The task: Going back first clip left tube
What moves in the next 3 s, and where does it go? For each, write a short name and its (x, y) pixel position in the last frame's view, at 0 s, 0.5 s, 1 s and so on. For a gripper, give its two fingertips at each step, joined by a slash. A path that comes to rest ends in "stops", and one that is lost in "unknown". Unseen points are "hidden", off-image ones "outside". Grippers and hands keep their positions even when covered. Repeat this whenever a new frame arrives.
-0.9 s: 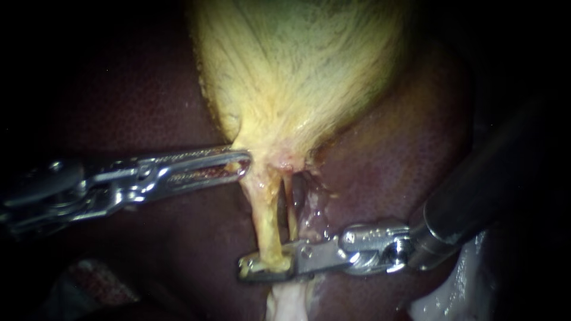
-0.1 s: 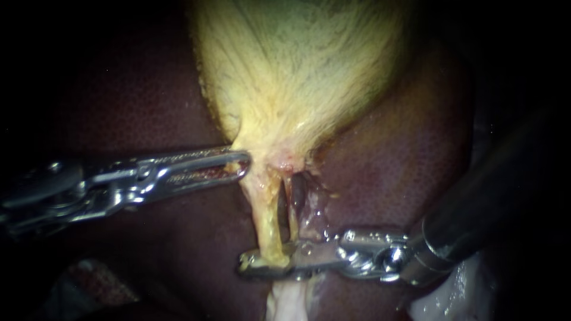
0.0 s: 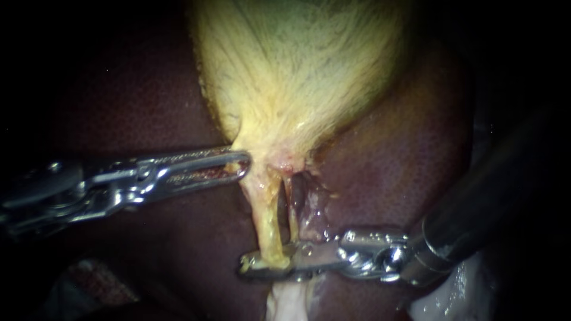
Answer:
pale yellow surgical clip: (265, 262) (278, 263) (276, 249) stops
right gripper: (241, 257)/(239, 273) (258, 257)/(252, 292) (269, 233)/(263, 279) (296, 224)/(287, 272) (325, 207)/(318, 259) (349, 184)/(343, 241) (355, 173)/(347, 232)

